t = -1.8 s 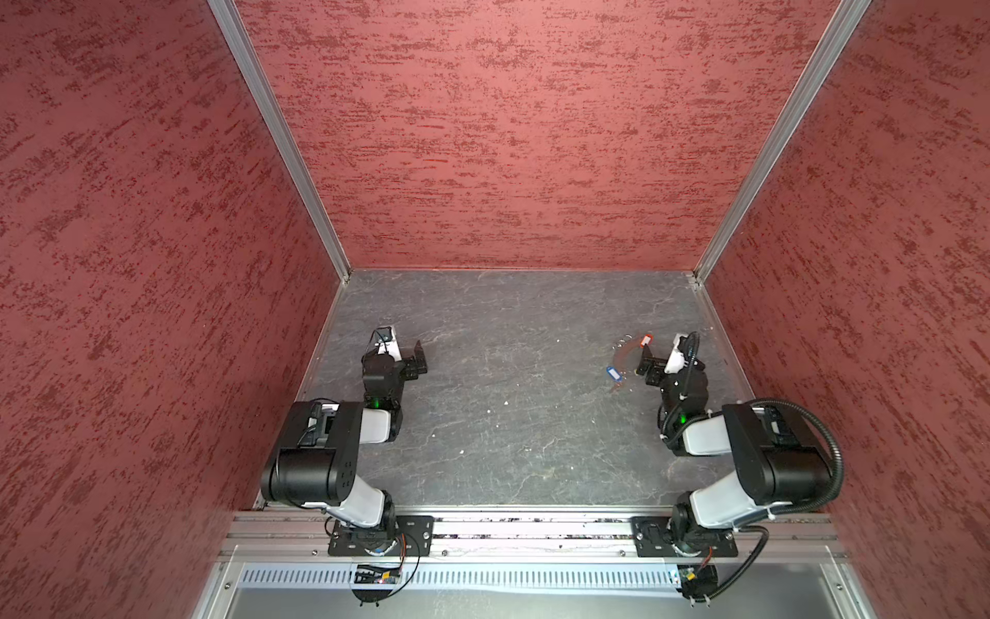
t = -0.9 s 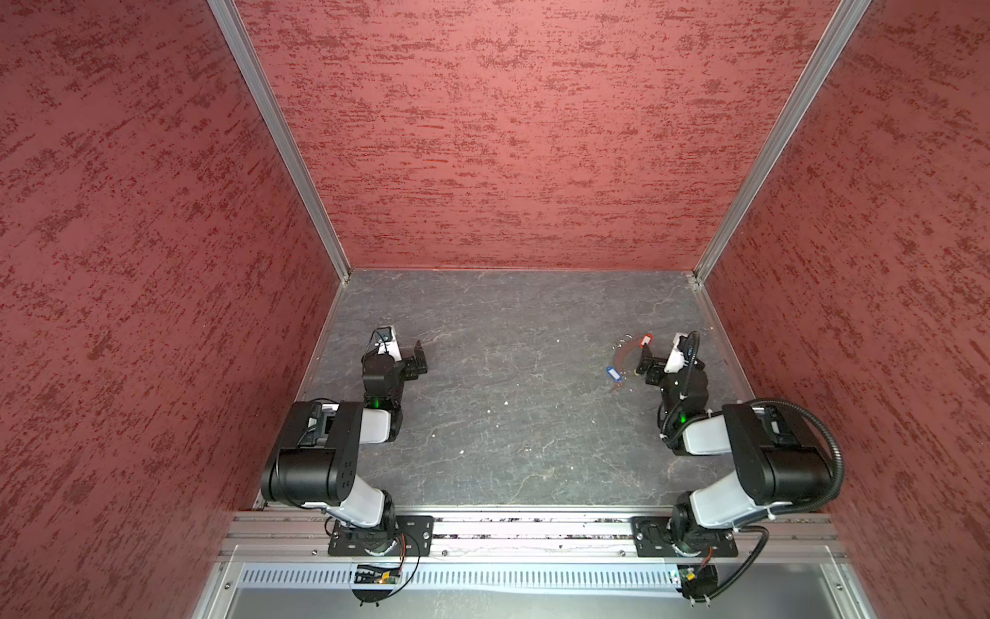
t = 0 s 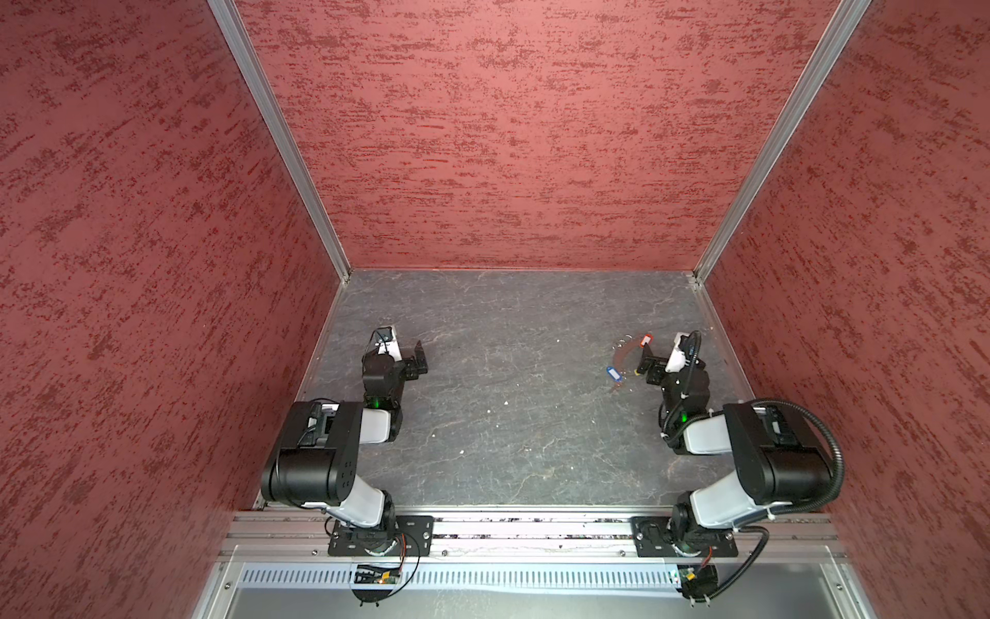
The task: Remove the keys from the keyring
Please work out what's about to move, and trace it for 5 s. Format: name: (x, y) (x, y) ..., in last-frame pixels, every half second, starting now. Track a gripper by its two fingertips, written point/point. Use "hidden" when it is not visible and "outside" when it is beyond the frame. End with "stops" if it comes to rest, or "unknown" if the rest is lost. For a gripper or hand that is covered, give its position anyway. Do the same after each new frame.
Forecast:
large metal keyring with yellow sleeve: (631, 357) (631, 357) (631, 357) (631, 357) (629, 358) (625, 359) (619, 361) (600, 365) (583, 370) stops
key with blue tag: (614, 378) (614, 378) (614, 378) (614, 378) (614, 378) (615, 380) (615, 383) (602, 388) (591, 394) stops
key with red tag: (643, 339) (643, 339) (643, 339) (643, 339) (643, 339) hidden hidden hidden (593, 345) (582, 344) (582, 347)
robot's left gripper: (382, 347)/(419, 343) (378, 321)/(417, 313) (370, 342)/(388, 315) (413, 336)/(427, 312) (418, 339)/(428, 316) (420, 338)/(431, 316) (448, 334)/(467, 318) (463, 341)/(483, 330) (501, 369)/(517, 362) (502, 368)/(519, 361) (495, 360)/(514, 355)
robot's right gripper: (648, 344)/(685, 351) (675, 315)/(712, 332) (648, 323)/(675, 343) (639, 342)/(657, 357) (646, 350)/(659, 359) (647, 351)/(655, 355) (642, 359)/(643, 359) (625, 357)/(626, 358) (591, 354)/(591, 354) (580, 361)/(596, 365) (583, 372)/(597, 375)

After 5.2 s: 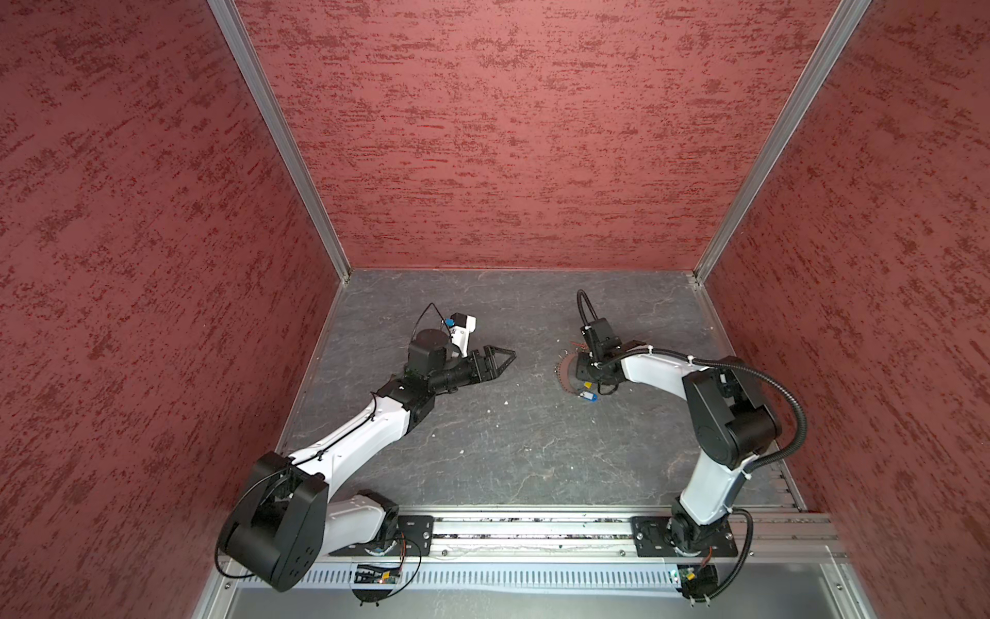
large metal keyring with yellow sleeve: (575, 371) (576, 374) (574, 371) (551, 359) (529, 356) (522, 348) (515, 348) (511, 340) (498, 333) stops
key with blue tag: (588, 396) (589, 400) (588, 401) (559, 398) (540, 398) (533, 386) (524, 392) (522, 392) (503, 372) (507, 370) (509, 379)
key with red tag: (582, 348) (579, 346) (578, 346) (552, 341) (529, 340) (527, 337) (520, 336) (517, 333) (496, 317) stops
robot's left gripper: (495, 361)/(515, 355) (495, 360)/(514, 356) (497, 362)/(516, 358) (510, 367)/(525, 365) (513, 363)/(525, 362) (508, 362)/(517, 361) (509, 355)/(511, 355) (504, 353)/(504, 353) (489, 338)/(489, 338) stops
robot's right gripper: (582, 372)/(594, 374) (588, 371)/(592, 371) (587, 372)/(592, 372) (565, 350)/(569, 349) (543, 347)/(547, 346) (540, 340)/(544, 339) (531, 341)/(535, 341) (532, 333)/(548, 333) (526, 357)/(539, 349) (504, 367)/(514, 358) (503, 363)/(510, 356)

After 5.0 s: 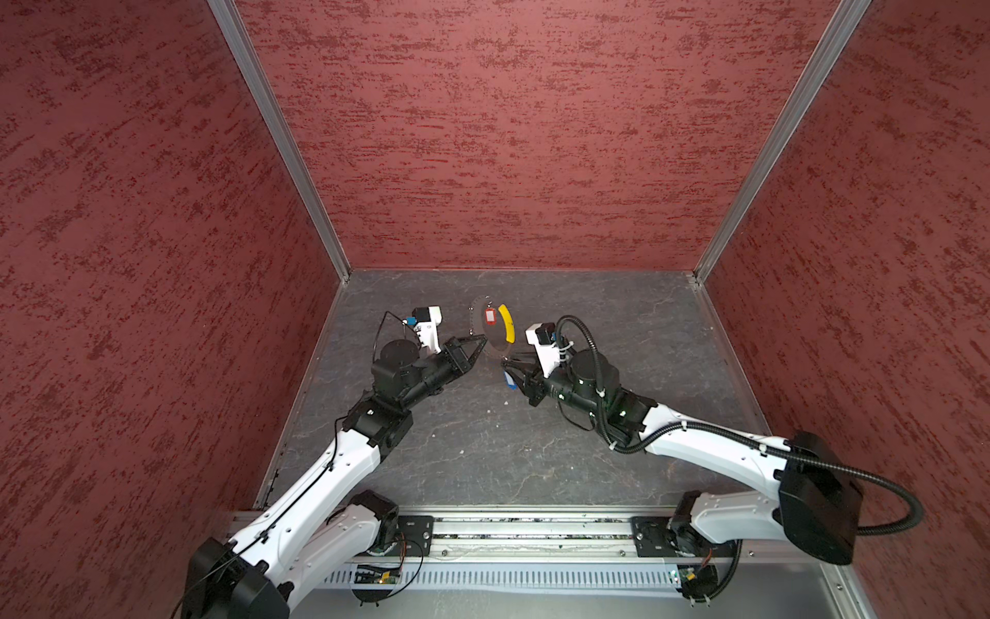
large metal keyring with yellow sleeve: (492, 328) (492, 328) (492, 328) (493, 333) (493, 340) (517, 371) (519, 359) (527, 383) stops
key with blue tag: (509, 379) (507, 378) (500, 371) (504, 368) (501, 368) (512, 360) (531, 362) (530, 380) (526, 383) (528, 384) (534, 388)
key with red tag: (489, 314) (489, 313) (487, 311) (483, 318) (476, 330) (517, 400) (519, 381) (525, 404) (520, 398) (530, 418) (530, 409)
robot's left gripper: (485, 339)/(485, 338) (486, 339)/(486, 339) (486, 338)/(486, 338) (485, 338)/(485, 338) (480, 344)/(485, 340) (466, 353)/(477, 346) (481, 345)/(495, 347) (513, 352)/(517, 360) (521, 364)/(523, 368) stops
robot's right gripper: (503, 363)/(510, 356) (505, 362)/(507, 360) (504, 360)/(504, 360) (507, 362)/(507, 362) (506, 355)/(506, 355) (516, 347)/(516, 347) (532, 345)/(532, 345) (532, 363)/(532, 363) (531, 368)/(531, 368) stops

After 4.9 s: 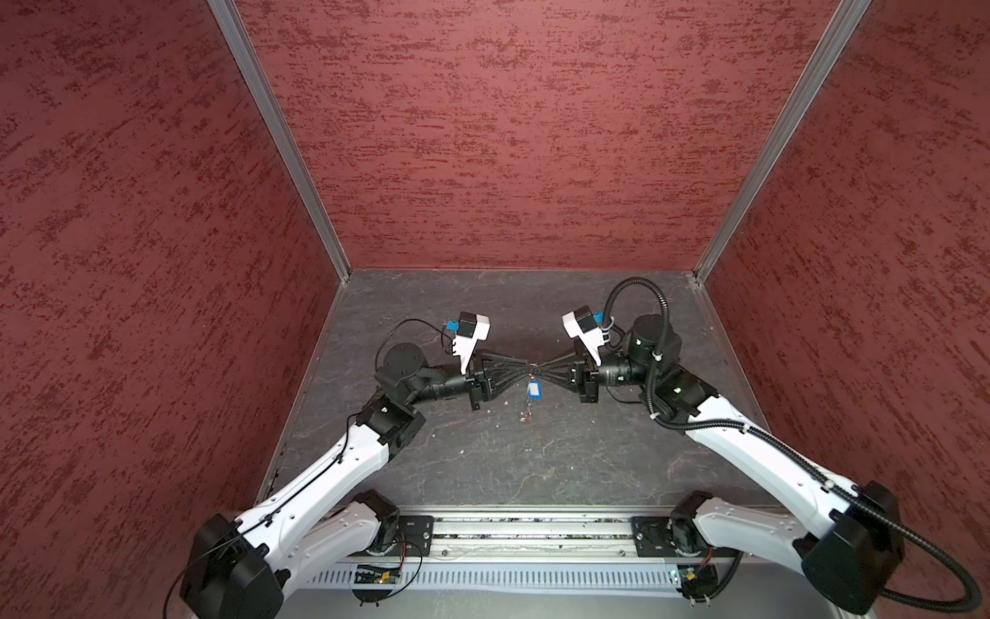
key with red tag: (527, 410) (534, 408) (533, 415) (526, 430) (532, 422) (546, 400) (534, 419) (533, 440) (537, 419) stops
robot's left gripper: (526, 364)/(528, 370) (521, 358)/(524, 366) (526, 365)/(527, 369) (528, 367)/(528, 367) (537, 373)/(537, 373) stops
robot's right gripper: (534, 372)/(534, 372) (536, 370)/(536, 370) (533, 367)/(533, 367) (532, 366)/(532, 366) (539, 372)/(541, 355) (551, 367)/(556, 350) (549, 370)/(553, 356) (542, 385)/(543, 371) (540, 383)/(540, 376) stops

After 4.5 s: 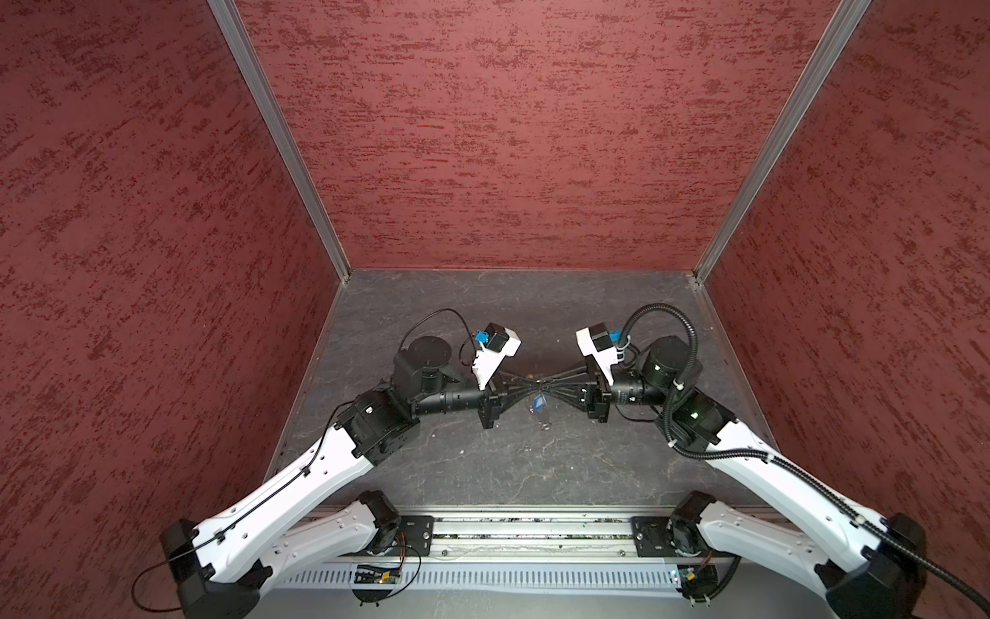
large metal keyring with yellow sleeve: (540, 404) (537, 398) (534, 392) (531, 388) (528, 388) (522, 387) stops
key with blue tag: (538, 402) (535, 393) (532, 384) (528, 380) (524, 381) (521, 382) stops
key with red tag: (544, 421) (543, 423) (541, 424) (538, 425) (532, 422) (524, 412) (515, 402) (513, 405) (513, 417) (513, 418) (510, 409)
robot's left gripper: (538, 386)/(538, 386) (534, 378)/(538, 385) (511, 359)/(516, 367) (512, 360)/(515, 370) (519, 363)/(521, 369) stops
robot's right gripper: (541, 388)/(541, 384) (539, 383)/(539, 383) (538, 366)/(538, 366) (531, 360)/(531, 360) (527, 362)/(527, 362) (525, 364)/(525, 364) (524, 364)/(524, 364) (533, 378)/(535, 360) (518, 394)/(521, 377) (512, 386)/(513, 380) (515, 386)/(515, 385)

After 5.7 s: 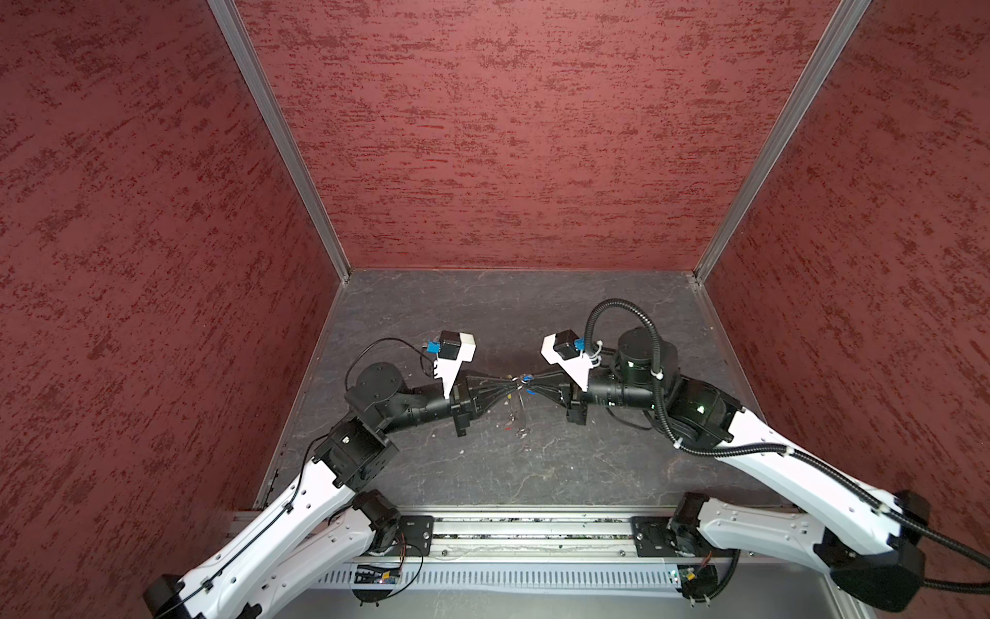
key with blue tag: (527, 382) (529, 381) (526, 384) (525, 390) (524, 396) (523, 401) (524, 402) (524, 400) (523, 399) (525, 402) (530, 405)

